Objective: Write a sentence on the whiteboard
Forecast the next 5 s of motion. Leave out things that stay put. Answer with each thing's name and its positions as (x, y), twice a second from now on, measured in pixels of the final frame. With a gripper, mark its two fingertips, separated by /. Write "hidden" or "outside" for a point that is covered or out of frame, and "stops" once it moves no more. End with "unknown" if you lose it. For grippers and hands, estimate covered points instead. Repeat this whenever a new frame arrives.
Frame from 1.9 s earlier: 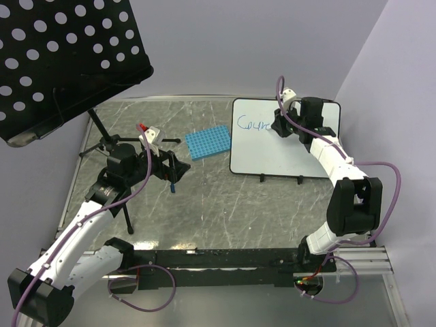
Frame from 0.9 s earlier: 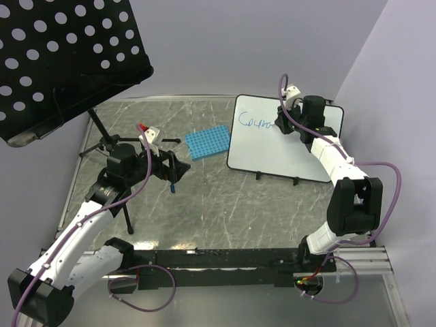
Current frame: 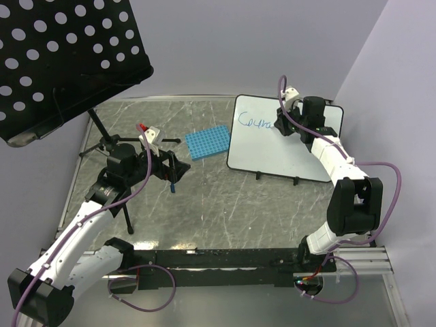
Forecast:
black-framed whiteboard: (285, 138) (285, 138) (285, 138) (285, 138) (285, 138) (285, 138) (285, 138) (287, 137) (289, 135) (288, 134) (283, 127)
white marker with blue tip: (279, 125) (278, 127) (276, 127) (277, 124) (281, 125) (282, 132) stops
robot's left gripper: (171, 155)/(189, 165) (171, 155)/(189, 165) (171, 155)/(189, 165) (171, 155)/(189, 165) (199, 149)/(213, 151) (219, 142)/(228, 142) (232, 138)/(235, 138) (242, 137)/(242, 137) (245, 131)/(245, 131) (244, 134)/(244, 134) (247, 125)/(247, 125)
robot's right gripper: (276, 124)/(277, 123) (274, 127)/(275, 126) (272, 127)/(273, 126) (272, 125)/(273, 124) (279, 122)/(280, 121) (282, 129)/(284, 128) stops

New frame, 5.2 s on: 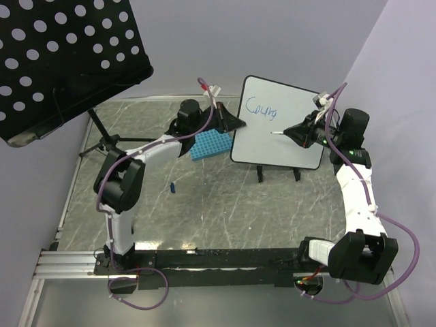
black-framed whiteboard: (281, 124) (279, 133) (273, 135) (270, 139) (269, 141) stops
white marker with blue tip: (284, 133) (283, 134) (283, 135) (278, 138) stops
robot's left gripper: (245, 123)/(245, 123) (239, 139)/(240, 139) (233, 141)/(234, 141) (232, 146)/(232, 146) (230, 150)/(230, 150) stops
robot's right gripper: (285, 130)/(286, 129) (285, 131)/(286, 130) (284, 132)/(285, 131) (277, 135)/(278, 134) stops

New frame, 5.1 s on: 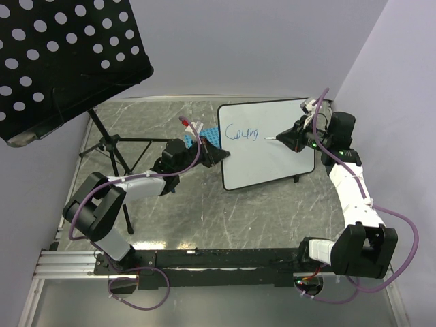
white marker with blue tip: (277, 138) (277, 137) (275, 137) (271, 137) (271, 137) (272, 135) stops
robot's right gripper: (277, 136)/(278, 135) (277, 135)/(278, 134) (272, 135)/(274, 134) (270, 135)/(271, 134) (270, 134)/(272, 133) (271, 133)/(273, 132) (273, 131)/(274, 130) (269, 128)/(270, 127) (269, 129)/(271, 128) (267, 131)/(269, 130) (267, 133)/(269, 132)

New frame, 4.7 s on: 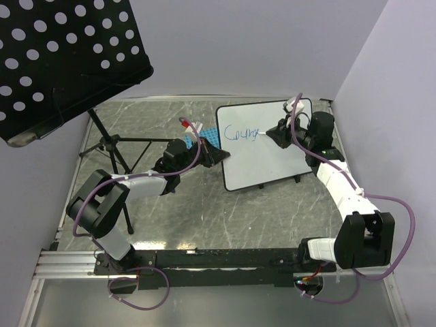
white marker with blue tip: (269, 134) (270, 134) (272, 131) (271, 130) (271, 132) (272, 134) (270, 139) (270, 134) (275, 132) (278, 131) (279, 131)
robot's right gripper: (267, 132)/(268, 131) (268, 133)/(269, 132) (270, 129)/(272, 128) (269, 129)/(271, 128) (270, 130)/(271, 129) (270, 133)/(271, 132) (269, 138)/(270, 137) (267, 135)/(268, 134) (276, 129)/(278, 128) (279, 129)/(280, 128) (280, 129)/(281, 128)

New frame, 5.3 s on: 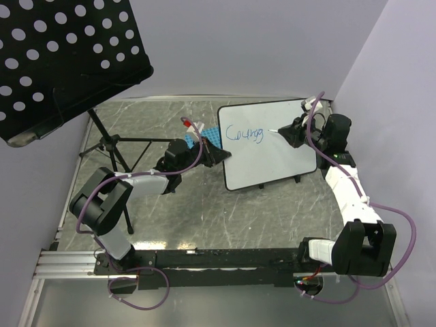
white marker with blue tip: (279, 131) (279, 133) (278, 132) (277, 132) (278, 130) (276, 130) (276, 133) (279, 134) (285, 131) (288, 132) (290, 132)
robot's right gripper: (279, 129)/(281, 128) (279, 130)/(280, 130) (277, 130)/(278, 130) (276, 130)/(278, 130) (279, 127)/(280, 126) (275, 127)/(277, 127) (273, 132)/(274, 131) (278, 134)/(279, 133) (286, 128)/(287, 128) (288, 131)/(290, 130) (290, 130)/(291, 129)

